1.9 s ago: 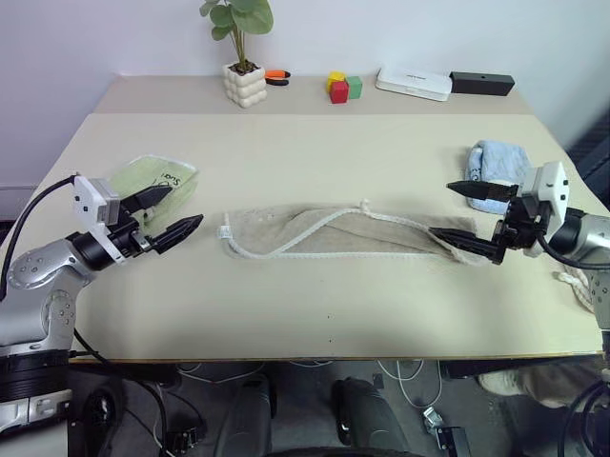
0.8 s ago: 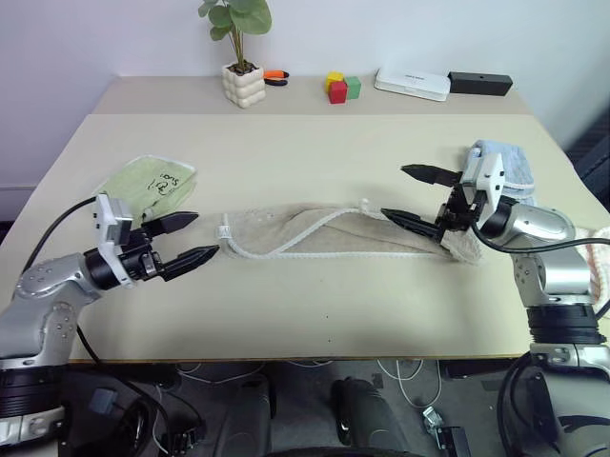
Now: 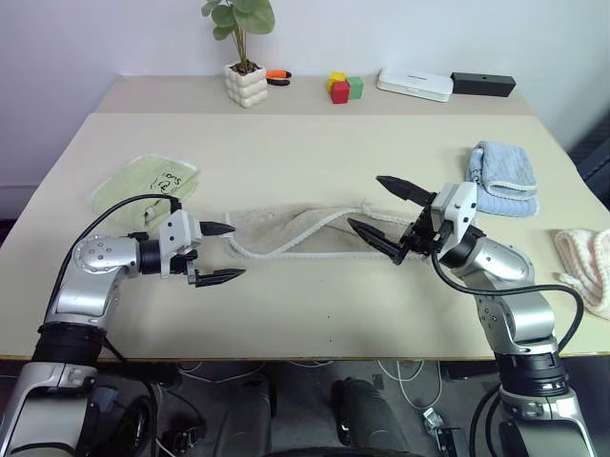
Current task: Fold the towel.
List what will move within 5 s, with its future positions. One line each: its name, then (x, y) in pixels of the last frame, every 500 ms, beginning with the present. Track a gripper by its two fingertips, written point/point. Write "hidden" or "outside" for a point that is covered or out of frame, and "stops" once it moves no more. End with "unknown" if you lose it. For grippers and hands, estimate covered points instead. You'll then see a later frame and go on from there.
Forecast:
beige towel with white trim: (349, 233) (349, 233) (349, 233) (349, 233) (349, 233) (345, 229) (344, 228) (344, 228) (340, 219) (315, 171) (303, 125)
left gripper: (236, 228)/(246, 270) (254, 237)/(257, 256) (254, 246)/(255, 260) (255, 247)/(256, 260) (255, 239)/(258, 248) (238, 198)/(246, 204) (233, 187)/(243, 192) (235, 187)/(245, 193) (231, 175)/(240, 181) (206, 113)/(213, 118) (184, 82)/(190, 86)
right gripper: (376, 177)/(347, 219) (376, 174)/(344, 214) (373, 172)/(341, 213) (364, 168)/(331, 209) (360, 166)/(327, 207) (373, 182)/(344, 224) (427, 203)/(401, 242) (454, 223)/(440, 244) (450, 224)/(444, 231) (423, 126)/(418, 133) (427, 75)/(423, 81)

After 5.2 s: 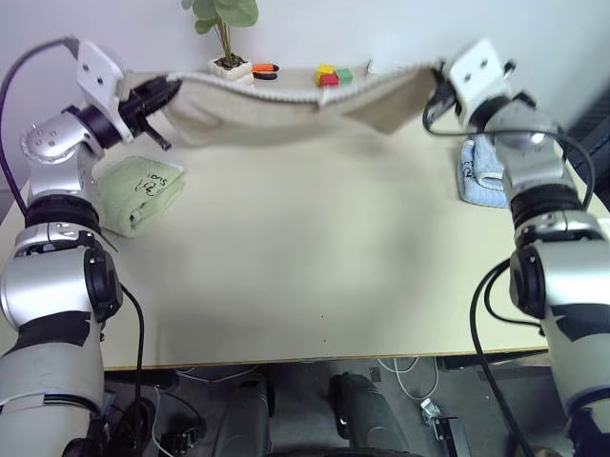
beige towel with white trim: (301, 108) (313, 194) (311, 236) (311, 262) (310, 252) (308, 247) stops
left gripper: (175, 78)/(182, 82) (193, 205)/(199, 210) (182, 259)/(187, 265) (176, 283)/(182, 288) (177, 245)/(184, 249) (186, 222)/(193, 226) (191, 221)/(198, 226) (193, 217)/(202, 230) (190, 201)/(208, 235) (186, 161)/(209, 192) (191, 169)/(214, 196)
right gripper: (437, 67)/(434, 72) (436, 189)/(433, 195) (445, 252)/(442, 259) (449, 285)/(445, 292) (424, 228)/(419, 236) (409, 213)/(405, 219) (412, 216)/(407, 223) (403, 213)/(398, 225) (410, 192)/(400, 231) (436, 178)/(420, 217) (472, 138)/(437, 163)

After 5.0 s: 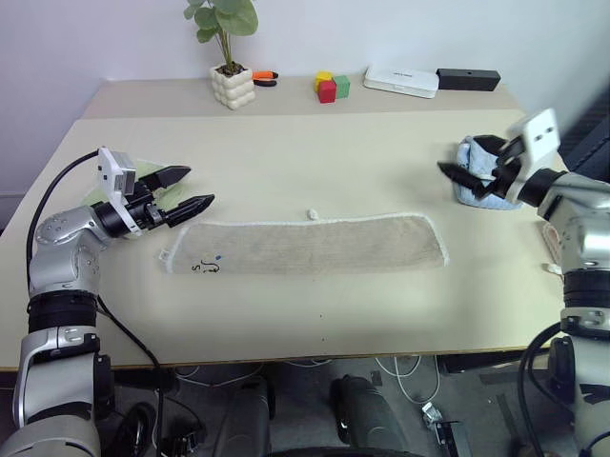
beige towel with white trim: (309, 246) (313, 246) (313, 246) (313, 246) (313, 246) (313, 246) (311, 245) (300, 244) (277, 241) (273, 244) (273, 247)
left gripper: (191, 169)/(214, 196) (198, 177)/(222, 199) (207, 188)/(226, 213) (215, 205)/(227, 235) (216, 223)/(222, 253) (218, 223)/(224, 254) (217, 222)/(223, 251) (217, 222)/(224, 252) (209, 230)/(217, 261) (200, 236)/(210, 268) (192, 236)/(204, 268)
right gripper: (472, 138)/(437, 163) (476, 204)/(475, 236) (465, 225)/(460, 260) (437, 239)/(435, 273) (432, 236)/(429, 272) (426, 236)/(423, 270) (421, 248)/(419, 257) (395, 244)/(396, 250) (343, 243)/(344, 248) (311, 252)/(305, 258) (309, 249)/(287, 267)

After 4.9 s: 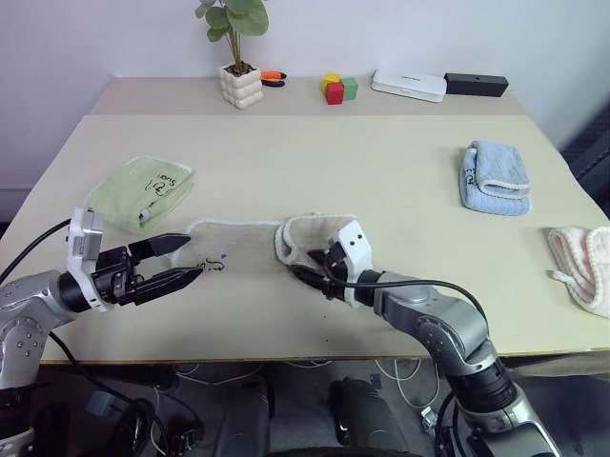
beige towel with white trim: (273, 247) (273, 247) (273, 247) (273, 247) (273, 247) (273, 247) (273, 247) (274, 246) (281, 245) (293, 245) (313, 232)
left gripper: (192, 237)/(203, 268) (193, 234)/(206, 265) (196, 231)/(208, 263) (197, 235)/(210, 265) (189, 238)/(211, 237) (190, 256)/(195, 257) (184, 238)/(189, 269) (185, 237)/(192, 262) (202, 237)/(205, 246) (222, 231)/(226, 233) (309, 220)/(314, 222)
right gripper: (307, 251)/(287, 267) (314, 239)/(294, 257) (314, 226)/(311, 229) (305, 236)/(297, 244) (364, 193)/(350, 233) (372, 192)/(361, 243) (370, 190)/(358, 241) (370, 191)/(357, 241) (369, 192)/(356, 242) (371, 193)/(357, 241) (415, 204)/(401, 248)

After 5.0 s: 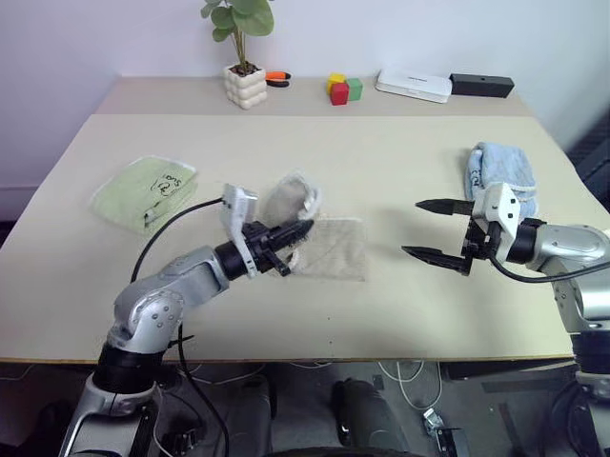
beige towel with white trim: (313, 232) (321, 235) (322, 243) (322, 243) (322, 243) (322, 243) (322, 243) (322, 243) (318, 242) (312, 240) (307, 239)
left gripper: (309, 220)/(314, 222) (348, 228)/(354, 232) (358, 248)/(367, 257) (333, 222)/(355, 249) (258, 195)/(277, 226) (227, 201)/(245, 230) (220, 201)/(238, 229) (215, 207)/(232, 245) (210, 210)/(225, 251) (210, 214)/(225, 255) (209, 217)/(224, 257)
right gripper: (415, 204)/(401, 248) (424, 201)/(408, 245) (426, 199)/(408, 241) (418, 186)/(399, 222) (396, 181)/(380, 190) (402, 217)/(399, 243) (376, 256)/(383, 280) (366, 256)/(373, 280) (356, 256)/(363, 278) (343, 255)/(351, 272) (334, 253)/(342, 267)

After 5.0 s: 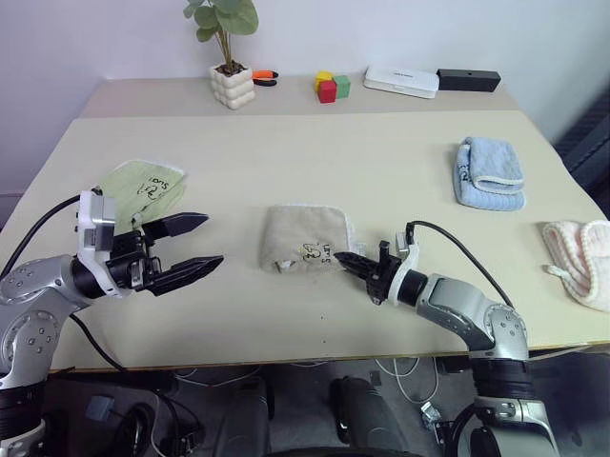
beige towel with white trim: (307, 239) (311, 239) (311, 240) (314, 241) (318, 241) (321, 244) (321, 245) (320, 244) (318, 244) (315, 243) (310, 241)
left gripper: (209, 217)/(224, 257) (211, 215)/(226, 255) (228, 213)/(242, 246) (287, 212)/(292, 215) (308, 211)/(312, 214) (296, 219)/(300, 222) (279, 208)/(298, 224) (251, 202)/(271, 234) (241, 208)/(255, 250) (231, 227)/(246, 266) (226, 224)/(244, 263)
right gripper: (334, 253)/(342, 267) (354, 248)/(363, 265) (379, 233)/(385, 245) (340, 201)/(338, 204) (327, 216)/(324, 220) (343, 223)/(340, 227) (369, 201)/(345, 208) (375, 221)/(375, 229) (373, 263)/(383, 284) (356, 248)/(365, 272) (331, 245)/(346, 276)

